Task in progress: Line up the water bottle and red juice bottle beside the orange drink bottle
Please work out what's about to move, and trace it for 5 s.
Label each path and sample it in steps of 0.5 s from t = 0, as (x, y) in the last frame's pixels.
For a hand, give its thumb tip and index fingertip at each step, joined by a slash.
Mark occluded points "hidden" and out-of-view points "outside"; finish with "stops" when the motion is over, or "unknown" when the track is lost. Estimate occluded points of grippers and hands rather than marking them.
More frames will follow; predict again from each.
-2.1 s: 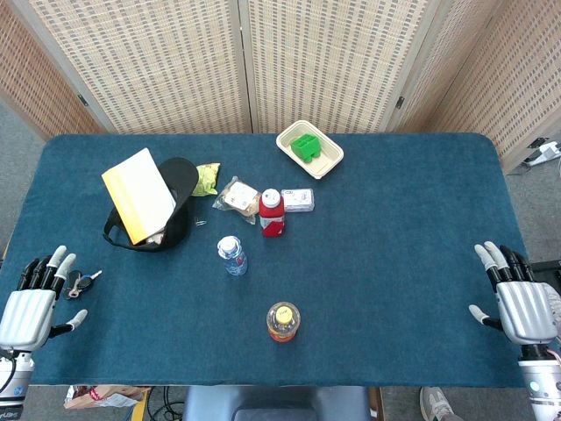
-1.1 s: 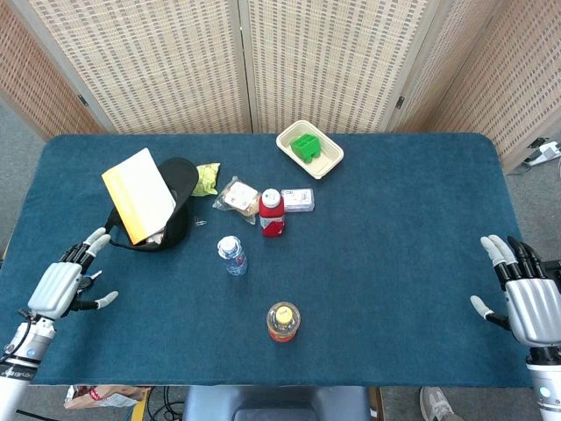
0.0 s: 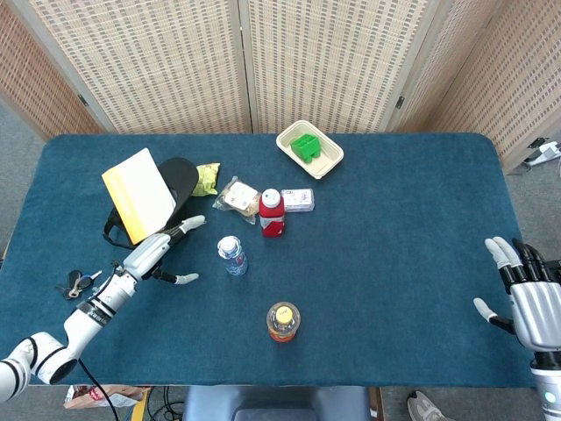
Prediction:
clear water bottle with white cap: (232, 256) (232, 256) (232, 256) (232, 256) (227, 257) (209, 276) (209, 309) (221, 324) (223, 326) stops
left robot hand: (197, 275)/(204, 220) (216, 273)/(225, 224) (231, 270)/(239, 228) (234, 268)/(241, 230) (228, 269)/(234, 236) (210, 290)/(218, 255) (210, 323)/(222, 288) (221, 339)/(234, 303) (223, 340)/(237, 304) (224, 343)/(241, 293) (210, 339)/(225, 278)

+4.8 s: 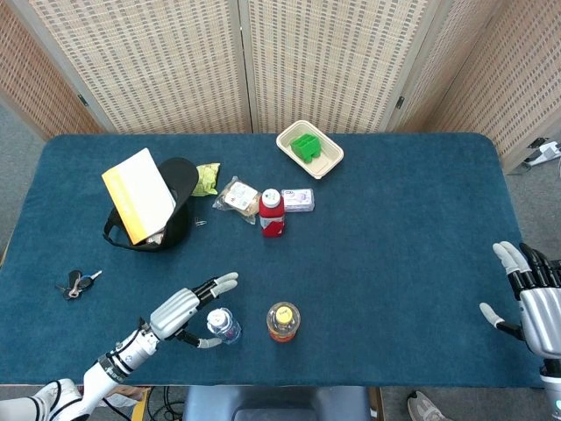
red juice bottle: (272, 214) (272, 214) (272, 214) (272, 214) (272, 214) (272, 214) (271, 214) (271, 218) (276, 220) (325, 255) (340, 296)
left robot hand: (220, 341)/(237, 276) (191, 332)/(201, 273) (142, 302)/(139, 244) (132, 296)/(126, 239) (130, 297)/(123, 239) (126, 300)/(118, 240) (122, 301)/(113, 241) (122, 301)/(112, 240) (122, 299)/(112, 239) (128, 296)/(119, 236) (129, 298)/(120, 237)
right robot hand: (481, 304)/(494, 245) (474, 303)/(486, 243) (452, 307)/(462, 246) (391, 289)/(394, 227) (333, 257)/(335, 203) (295, 244)/(298, 194) (270, 235)/(275, 190) (261, 227)/(265, 198) (265, 227)/(266, 202) (321, 269)/(311, 238) (338, 311)/(326, 279)

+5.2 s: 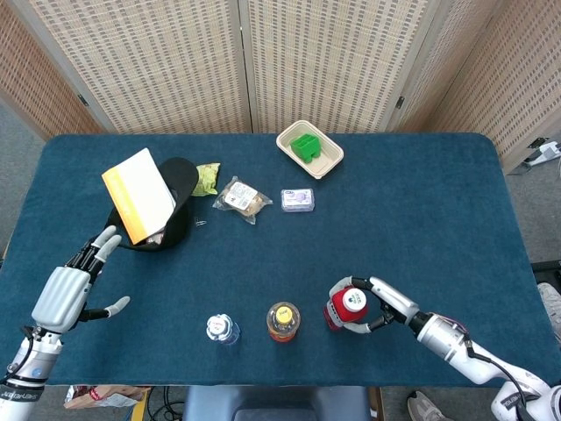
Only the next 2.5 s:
red juice bottle: (345, 310) (349, 317) (350, 320) (345, 322) stops
left robot hand: (129, 298)/(120, 238) (130, 299)/(121, 238) (130, 299)/(121, 238) (130, 298)/(121, 237) (123, 295)/(115, 235) (111, 297)/(102, 238)
right robot hand: (344, 325)/(330, 293) (348, 332)/(335, 301) (350, 336)/(336, 304) (355, 339)/(338, 293) (373, 331)/(359, 270) (430, 307)/(429, 254)

